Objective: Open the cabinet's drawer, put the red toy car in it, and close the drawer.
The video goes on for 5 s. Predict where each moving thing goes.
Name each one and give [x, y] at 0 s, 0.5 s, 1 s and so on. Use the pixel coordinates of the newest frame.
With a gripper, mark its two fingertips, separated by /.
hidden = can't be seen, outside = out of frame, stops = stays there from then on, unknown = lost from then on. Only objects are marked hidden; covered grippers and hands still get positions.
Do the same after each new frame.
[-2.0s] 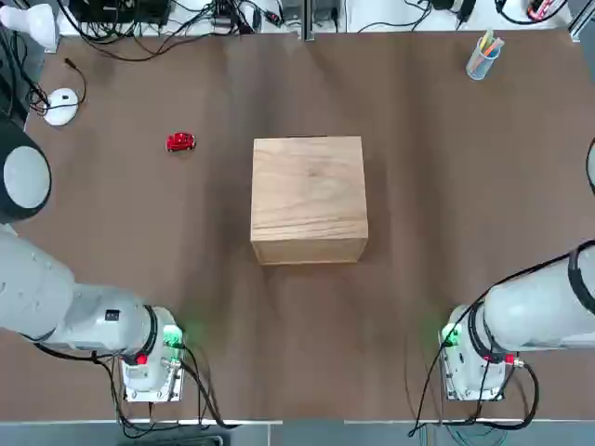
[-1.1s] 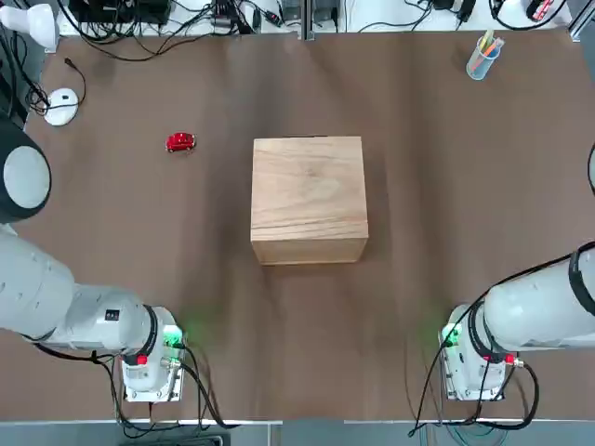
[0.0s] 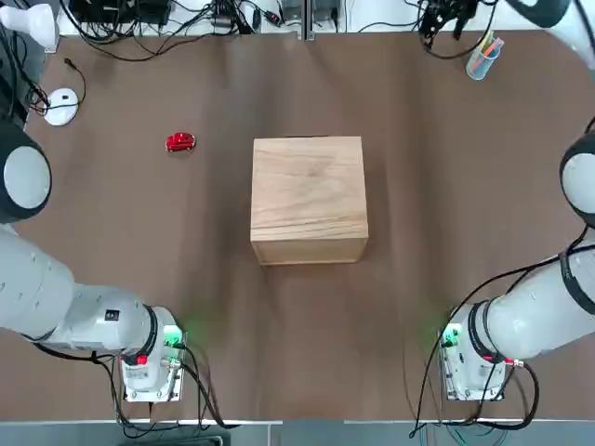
left gripper: outside outside outside [226, 59]/[197, 57] [243, 87]/[223, 85] [259, 115]/[248, 114] [269, 133]/[264, 133] [269, 137]/[264, 137] stops
right gripper: [429, 47]/[456, 39] [408, 68]/[431, 54] [391, 73]/[410, 59] [375, 76]/[390, 64] [364, 83]/[376, 73] [353, 90]/[362, 82] [338, 97]/[347, 92] [320, 106]/[330, 105] [308, 117]/[319, 120] [306, 123]/[318, 128] [305, 129]/[317, 136]

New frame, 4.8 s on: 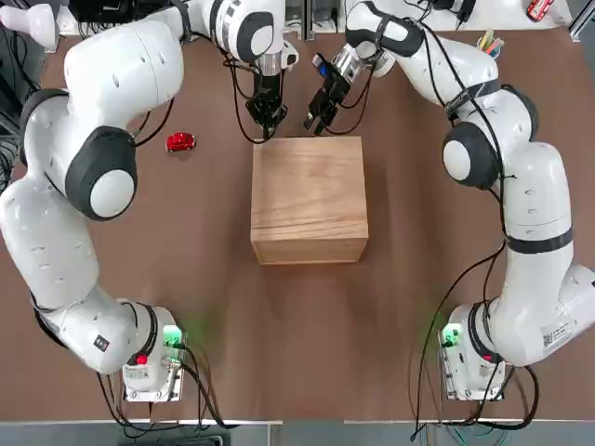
wooden drawer with black handle: [308, 185] [308, 185] [308, 185] [308, 185] [308, 185] [308, 183] [308, 180] [308, 178] [308, 171] [308, 163] [308, 153]
right gripper: [306, 127]/[317, 134] [304, 131]/[316, 138] [304, 136]/[311, 139] [306, 136]/[310, 139] [306, 136]/[310, 138] [306, 134]/[309, 136] [305, 132]/[309, 134] [305, 130]/[309, 132] [304, 125]/[308, 126] [304, 117]/[308, 119] [303, 106]/[307, 108]

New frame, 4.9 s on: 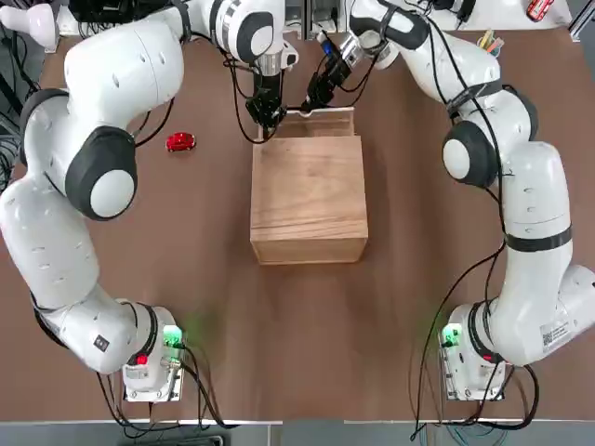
left gripper: [269, 138]/[264, 138] [269, 138]/[264, 138] [269, 138]/[264, 138] [269, 138]/[264, 138] [269, 138]/[264, 138] [267, 138]/[263, 138] [254, 129]/[249, 129] [221, 107]/[208, 107] [199, 103]/[176, 111] [177, 100]/[158, 118] [176, 110]/[164, 129]
right gripper: [303, 108]/[307, 110] [303, 99]/[307, 101] [303, 92]/[308, 97] [302, 86]/[310, 94] [304, 79]/[314, 90] [315, 63]/[327, 79] [337, 53]/[348, 70] [365, 61]/[377, 72] [399, 59]/[416, 59] [432, 51]/[452, 43] outside

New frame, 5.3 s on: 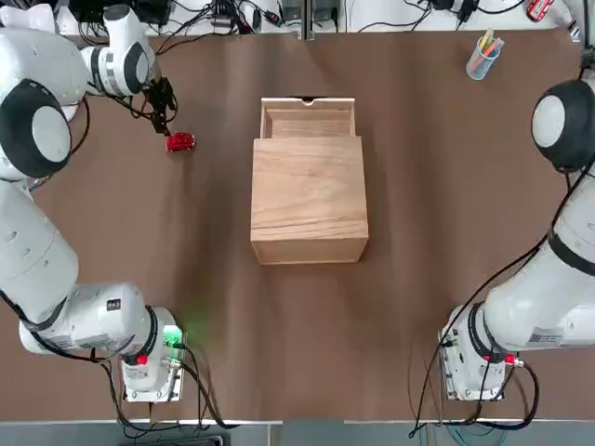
red toy car: [180, 142] [180, 142] [180, 142] [180, 142] [187, 130] [199, 109] [215, 92] [250, 90] [280, 108] [289, 118] [293, 125]
left gripper: [175, 115]/[167, 136] [178, 127]/[172, 147] [181, 133]/[174, 150] [181, 136]/[176, 149] [187, 125]/[184, 136] [198, 104]/[196, 115] [213, 87]/[213, 97] [248, 85]/[248, 96] [280, 103]/[279, 113] [290, 113]/[288, 124] [294, 120]/[293, 130]
right gripper: outside outside outside outside outside outside outside outside [484, 17]/[514, 5] [475, 27]/[505, 15] [470, 33]/[499, 20]

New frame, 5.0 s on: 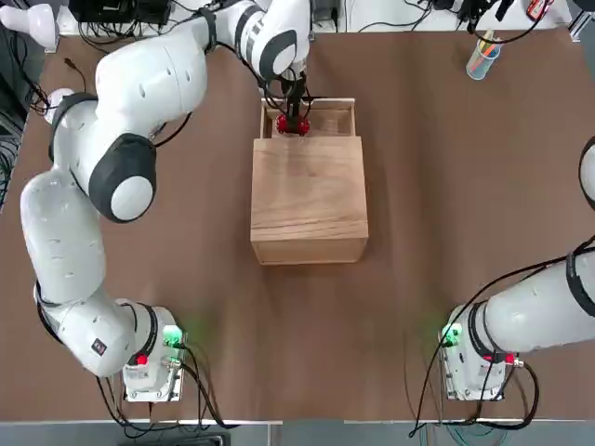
left gripper: [294, 120]/[293, 130] [297, 125]/[295, 135] [297, 127]/[296, 138] [277, 104]/[279, 113] [249, 79]/[256, 88] [200, 62]/[211, 72] [177, 61]/[188, 72] outside outside outside outside
right gripper: [470, 33]/[499, 20] [468, 35]/[496, 23] [459, 44]/[485, 32] [433, 58]/[457, 48] [405, 72]/[427, 64] [369, 78]/[385, 75] [347, 81]/[352, 81] [336, 84]/[339, 84] [329, 87]/[332, 87] [323, 94]/[326, 94] [322, 98]/[325, 98]

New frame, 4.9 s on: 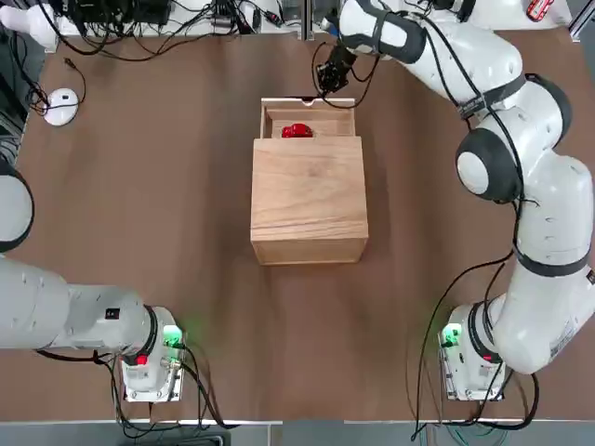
wooden drawer with black handle: [308, 144] [308, 149] [308, 164] [308, 179] [308, 185] stops
right gripper: [322, 97]/[324, 97] [323, 101]/[325, 101] [321, 117]/[324, 117] [321, 130]/[324, 130] [320, 136]/[324, 136] [334, 114]/[339, 115] [358, 78]/[365, 80] [381, 42]/[391, 45] outside outside outside

